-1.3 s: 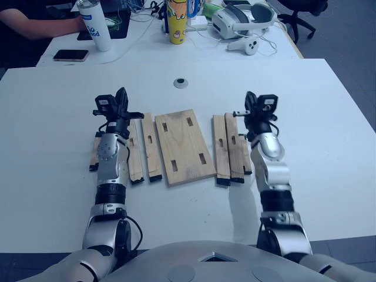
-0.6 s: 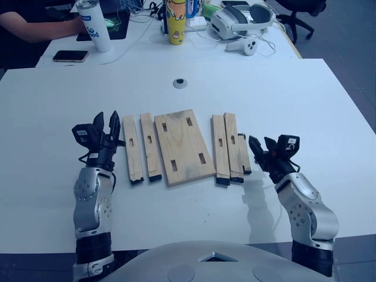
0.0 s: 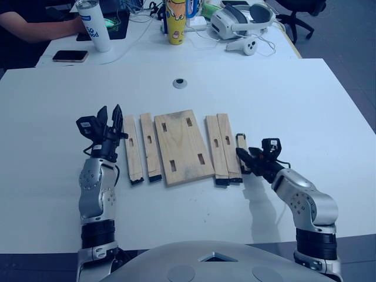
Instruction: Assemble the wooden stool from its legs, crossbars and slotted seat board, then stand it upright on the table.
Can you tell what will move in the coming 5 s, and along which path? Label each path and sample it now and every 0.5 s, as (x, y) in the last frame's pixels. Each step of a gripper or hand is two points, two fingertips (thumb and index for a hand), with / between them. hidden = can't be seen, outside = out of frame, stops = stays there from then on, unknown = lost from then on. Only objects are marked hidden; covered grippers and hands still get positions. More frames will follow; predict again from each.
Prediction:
short wooden crossbar: (243, 154) (240, 136) (237, 117) (234, 99) (222, 107) (210, 116) (199, 124) (197, 125) (191, 127) (168, 128) (145, 129)
left gripper: (106, 106)/(118, 104) (120, 102)/(129, 100) (135, 98)/(141, 97) (149, 95)/(152, 93) (165, 96)/(168, 97) (180, 98)/(183, 100) (195, 100)/(199, 104) (191, 102)/(196, 105) (183, 105)/(188, 106) (156, 109)/(160, 109) (129, 112)/(133, 112)
right gripper: (236, 148)/(248, 147) (233, 132)/(245, 130) (230, 115)/(242, 112) (227, 99)/(239, 94) (215, 107)/(226, 101) (204, 115)/(214, 109) (193, 123)/(201, 116) (191, 125)/(200, 118) (191, 126)/(200, 119) (200, 124)/(209, 117) (209, 122)/(219, 115)

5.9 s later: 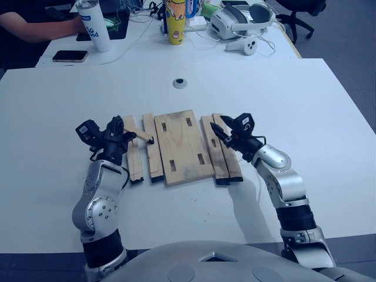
short wooden crossbar: (134, 130) (133, 129) (132, 128) (131, 127) (131, 127) (132, 128) (133, 128) (134, 126) (133, 124) (134, 124) (134, 120)
long wooden leg: (153, 147) (147, 148) (141, 149) (136, 149) (136, 149) (136, 150) (137, 149) (137, 146) (139, 143) (139, 143) (139, 139)
long wooden leg: (133, 150) (128, 150) (124, 150) (120, 150) stops
left gripper: (115, 117)/(119, 116) (114, 102)/(122, 102) (114, 88)/(125, 88) (112, 69)/(124, 68) (106, 30)/(112, 29) (117, 58)/(121, 56) (122, 69)/(127, 67) (117, 39)/(122, 37) (123, 76)/(126, 75) (123, 97)/(135, 97) (122, 108)/(140, 110)
right gripper: (210, 122)/(220, 116) (207, 124)/(217, 118) (203, 127)/(213, 120) (200, 129)/(209, 122) (198, 128)/(208, 122) (198, 128)/(208, 122) (198, 128)/(208, 122) (197, 129)/(207, 122) (195, 127)/(204, 121) (197, 131)/(206, 125) (199, 133)/(209, 128)

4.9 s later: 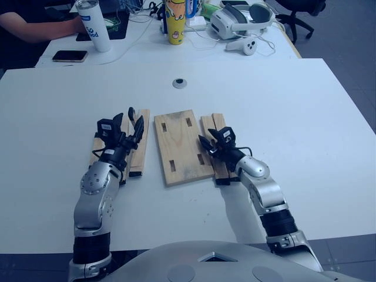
slotted wooden seat board: (184, 147) (184, 147) (184, 147) (184, 147) (184, 147) (184, 147) (184, 147) (184, 147) (184, 147) (180, 145) (176, 142)
short wooden crossbar: (135, 123) (130, 104) (125, 85) (172, 72) (180, 77) (185, 89) (190, 91) (211, 97) (247, 73) (234, 80) (209, 96)
long wooden leg: (139, 143) (137, 124) (135, 105) (188, 102) (205, 107) (208, 119) (214, 120) (234, 122) (267, 100) (257, 100) (237, 108)
left gripper: (123, 113)/(142, 115) (117, 88)/(131, 92) (111, 62)/(119, 68) (159, 49)/(167, 53) (166, 50)/(173, 55) (172, 62)/(179, 67) (168, 64)/(175, 68) (148, 73)/(153, 74) (185, 142)/(190, 163) (190, 157)/(193, 181) (183, 153)/(185, 177)
right gripper: (199, 135)/(208, 129) (202, 129)/(212, 124) (205, 124)/(216, 119) (224, 89)/(226, 87) (221, 97)/(228, 91) (217, 101)/(224, 101) (222, 104)/(226, 104) (242, 108)/(246, 108) (276, 88)/(280, 86) (264, 88)/(268, 90) (239, 95)/(242, 102)

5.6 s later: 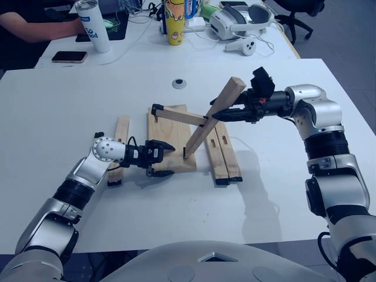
slotted wooden seat board: (171, 139) (171, 140) (170, 138) (170, 136) (171, 132) (172, 130) (172, 130) (169, 130) stops
short wooden crossbar: (179, 116) (171, 128) (165, 131) (165, 128) (168, 126) (169, 125) (168, 125) (166, 126) stops
long wooden leg: (212, 118) (206, 122) (199, 124) (197, 122) (199, 118) (200, 116) (199, 116) (197, 117) stops
left gripper: (175, 149)/(175, 173) (178, 151)/(178, 175) (178, 152)/(182, 175) (179, 150)/(184, 172) (182, 146)/(187, 168) (183, 144)/(188, 166) (182, 143)/(188, 165) (180, 145)/(186, 166) stops
right gripper: (210, 103)/(212, 116) (199, 110)/(202, 125) (192, 114)/(193, 129) (214, 83)/(216, 94) (256, 32)/(263, 35) (273, 21)/(281, 19) (251, 69)/(255, 68) (219, 141)/(223, 139) (204, 157)/(214, 154) (205, 160)/(217, 157) (207, 161)/(219, 157)
hand on the left: (98, 25)/(103, 21) (98, 26)/(104, 22) (100, 31)/(106, 27) (100, 33)/(106, 29) (100, 32)/(106, 29) (100, 32)/(106, 29) (100, 32)/(105, 29) (97, 33)/(103, 29) (97, 34)/(103, 30) (99, 34)/(105, 30) (101, 33)/(107, 29)
hand on the right: outside outside (76, 10)/(83, 9) (82, 10)/(89, 10) (92, 11)/(99, 12) (97, 12)/(105, 13) (97, 13)/(104, 14) (94, 13)/(102, 14) (94, 14)/(102, 15) (96, 14)/(104, 15) (98, 14)/(107, 15)

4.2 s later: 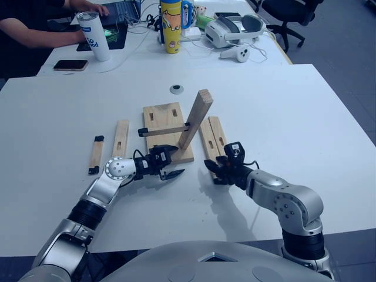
slotted wooden seat board: (168, 133) (169, 133) (169, 133) (166, 136) (164, 139) stops
short wooden crossbar: (164, 130) (166, 129) (167, 129) (170, 132) stops
long wooden leg: (196, 120) (197, 120) (199, 119) stops
long wooden leg: (211, 152) (210, 151) (209, 151) (237, 88) (253, 43) (228, 68) (203, 92) (184, 112) (189, 116) (186, 120) (161, 124)
left gripper: (179, 148)/(185, 170) (180, 147)/(187, 169) (182, 147)/(188, 169) (193, 151)/(202, 176) (201, 149)/(212, 175) (196, 120)/(205, 142) (191, 91)/(198, 109) (187, 71)/(192, 85) (186, 84)/(188, 94) (180, 90)/(183, 99) (158, 95)/(159, 105)
right gripper: (204, 160)/(216, 157) (206, 161)/(218, 157) (208, 162)/(220, 157) (229, 111)/(244, 111) (243, 76)/(260, 78) (233, 106)/(245, 99) (222, 135)/(230, 121) (214, 160)/(219, 138) (219, 161)/(222, 140) (226, 160)/(227, 141) (234, 162)/(230, 144)
hand on the left: (98, 34)/(103, 31) (100, 33)/(106, 30) (102, 32)/(108, 29) (100, 28)/(105, 24) (97, 24)/(103, 20) stops
hand on the right: (95, 15)/(103, 15) (97, 14)/(105, 15) (99, 14)/(107, 15) outside outside outside outside (107, 4)/(117, 5) stops

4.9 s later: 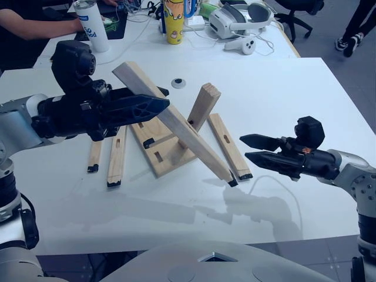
slotted wooden seat board: (163, 139) (163, 139) (169, 129) (176, 119) (175, 121) (174, 121) (175, 121) (179, 120) (182, 120) (187, 119) (193, 119)
short wooden crossbar: (169, 135) (169, 135) (177, 123) (184, 110) (184, 113) (184, 113) (184, 113) (186, 112) (188, 111) (193, 111) (200, 111)
long wooden leg: (200, 116) (200, 116) (207, 107) (214, 98) (215, 98) (214, 98) (214, 99) (216, 99) (218, 100) (223, 100) (230, 100)
long wooden leg: (173, 122) (116, 130) (115, 115) (115, 100) (139, 106) (145, 113) (149, 112) (153, 111) (156, 111) (161, 110) (168, 109)
long wooden leg: (230, 146) (230, 146) (230, 146) (230, 146) (232, 146) (232, 146) (233, 146) (235, 145) (237, 145) stops
left gripper: (169, 92)/(170, 102) (116, 105)/(116, 118) (112, 93)/(116, 106) (108, 82)/(116, 93) (132, 87)/(140, 102) (141, 97)/(148, 111) (148, 97)/(153, 112) (152, 96)/(157, 112) (156, 96)/(161, 111) (162, 95)/(167, 111) (171, 94)/(174, 109)
right gripper: (244, 154)/(240, 138) (190, 196)/(193, 169) (183, 173)/(190, 150) (176, 150)/(187, 131) (180, 152)/(189, 134) (179, 153)/(188, 134) (179, 145)/(188, 128) (178, 125)/(187, 111) (178, 105)/(187, 95) (180, 85)/(187, 79) (184, 65)/(188, 63)
hand on the right: (107, 4)/(117, 5) (108, 4)/(117, 5) (109, 4)/(118, 5) (109, 4)/(119, 5) (109, 4)/(118, 5) (108, 4)/(118, 6) (108, 4)/(117, 6) (108, 5)/(117, 6) (108, 5)/(116, 7) (100, 9)/(108, 9) (81, 17)/(87, 15)

